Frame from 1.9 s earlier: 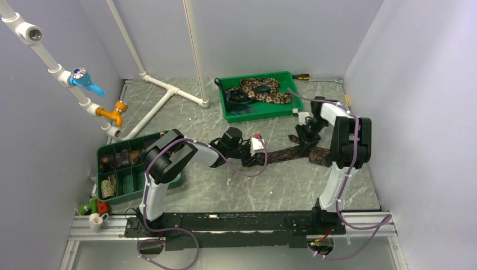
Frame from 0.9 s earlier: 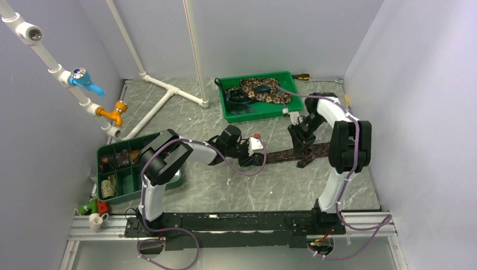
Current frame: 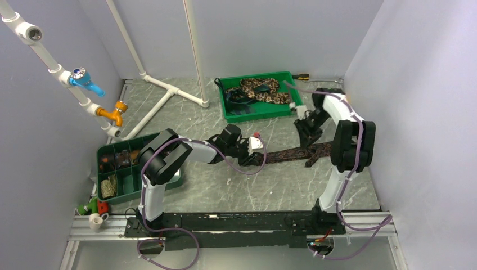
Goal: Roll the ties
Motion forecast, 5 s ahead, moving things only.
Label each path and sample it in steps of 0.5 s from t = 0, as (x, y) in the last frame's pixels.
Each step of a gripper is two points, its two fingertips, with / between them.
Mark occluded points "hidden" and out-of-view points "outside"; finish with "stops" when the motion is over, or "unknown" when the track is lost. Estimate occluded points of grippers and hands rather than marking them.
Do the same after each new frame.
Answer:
robot's left gripper: (257, 158)/(258, 163) (257, 158)/(258, 163) (257, 158)/(258, 163) (257, 158)/(257, 163) (254, 157)/(256, 162) (254, 157)/(256, 162) (254, 157)/(256, 162) (244, 155)/(247, 166) (251, 156)/(252, 165) (257, 158)/(257, 169) (259, 159)/(260, 165)
robot's right gripper: (302, 149)/(306, 147) (328, 143)/(332, 142) (290, 138)/(295, 138) (271, 154)/(272, 154) (271, 159)/(272, 159) (265, 154)/(269, 155) (257, 158)/(261, 159) (259, 161)/(259, 161) stops

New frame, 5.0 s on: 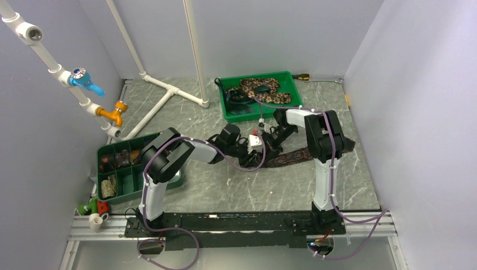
robot's right gripper: (261, 163)/(262, 163) (264, 160)/(268, 161) (263, 151)/(268, 154) (264, 158)/(268, 159) (267, 161)/(267, 161) (273, 164)/(273, 164) (272, 162)/(272, 162) (267, 159)/(267, 159) (267, 160)/(267, 160) (267, 159)/(267, 159) (266, 152)/(271, 153)

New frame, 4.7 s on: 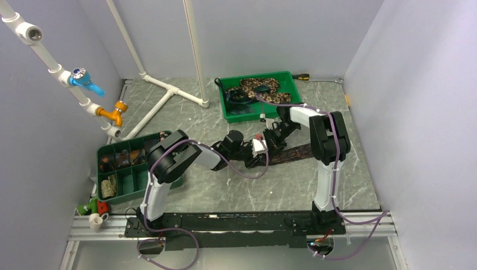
robot's left gripper: (264, 157)/(265, 163) (260, 158)/(261, 164) (260, 159)/(261, 164) (259, 158)/(260, 164) (259, 157)/(261, 168) (265, 153)/(266, 166) (265, 158)/(266, 162) (261, 157)/(262, 162) (261, 158)/(262, 162) (261, 157)/(262, 162) (253, 152)/(256, 168)
robot's right gripper: (267, 158)/(268, 158) (262, 151)/(267, 152) (260, 157)/(260, 157) (261, 157)/(261, 157) (268, 161)/(268, 161) (269, 161)/(269, 161) (269, 159)/(269, 159) (261, 152)/(267, 154) (265, 146)/(271, 149) (262, 154)/(262, 154) (270, 157)/(271, 157)

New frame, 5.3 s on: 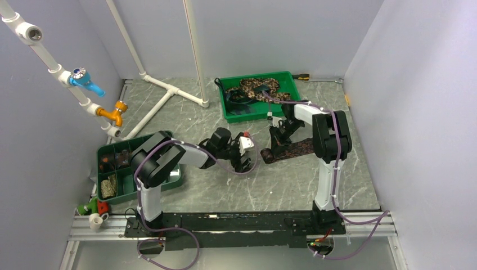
robot's left gripper: (249, 151)/(253, 169) (267, 149)/(273, 166) (272, 153)/(275, 159) (262, 155)/(264, 162) (261, 156)/(262, 162) (261, 155)/(262, 162) (265, 152)/(266, 163) (262, 156)/(263, 163) (261, 156)/(262, 163) (260, 154)/(262, 164) (261, 152)/(263, 167)
robot's right gripper: (271, 157)/(272, 157) (271, 157)/(271, 157) (271, 157)/(271, 157) (269, 151)/(275, 153) (259, 151)/(263, 153) (263, 155)/(263, 155) (268, 156)/(268, 156) (267, 155)/(270, 155) (259, 153)/(264, 154) (263, 158)/(263, 158) (273, 162)/(273, 162)

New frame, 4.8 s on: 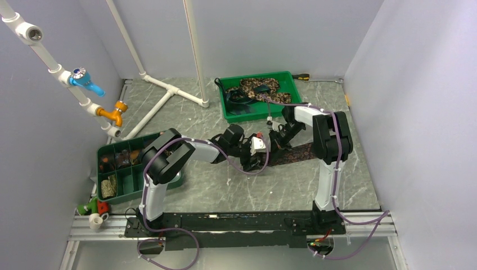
dark brown patterned tie: (294, 154) (294, 154) (295, 154) (290, 155) (284, 157) (284, 157) (284, 157) (282, 155) (281, 153) (280, 152) (276, 151)
robot's left gripper: (260, 152)/(261, 168) (267, 150)/(268, 167) (273, 158)/(272, 165) (267, 157)/(267, 164) (259, 155)/(260, 161) (258, 156)/(259, 163) (258, 156)/(259, 163) (255, 153)/(258, 169) (252, 143)/(255, 162) (262, 146)/(264, 163) (262, 154)/(263, 159)
robot's right gripper: (270, 161)/(271, 162) (274, 162)/(274, 162) (275, 163)/(276, 163) (278, 148)/(279, 148) (274, 154)/(275, 154) (264, 145)/(272, 147) (259, 155)/(263, 157) (263, 157)/(263, 157) stops

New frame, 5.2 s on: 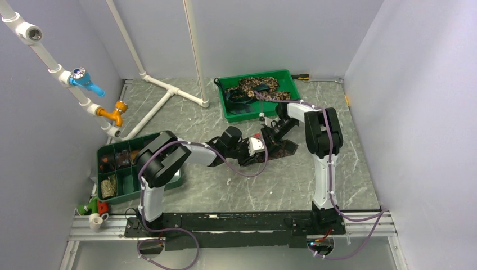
dark brown patterned tie: (275, 151) (271, 151) (271, 151) (271, 152) (273, 151) (274, 150) (271, 152) (267, 155) stops
robot's left gripper: (257, 156)/(258, 162) (254, 159)/(256, 164) (254, 159)/(256, 164) (252, 154)/(256, 170) (258, 145)/(264, 161) (266, 151)/(270, 156) (254, 155)/(256, 161) (254, 155)/(255, 162) (254, 156)/(255, 162) (252, 154)/(254, 164) (254, 151)/(257, 164)
robot's right gripper: (263, 156)/(265, 157) (260, 147)/(266, 148) (257, 154)/(258, 154) (262, 154)/(262, 154) (267, 154)/(267, 154) (267, 154)/(267, 154) (269, 142)/(278, 141) (263, 149)/(271, 151) (253, 154)/(257, 156) (253, 154)/(253, 154) (259, 153)/(259, 153)

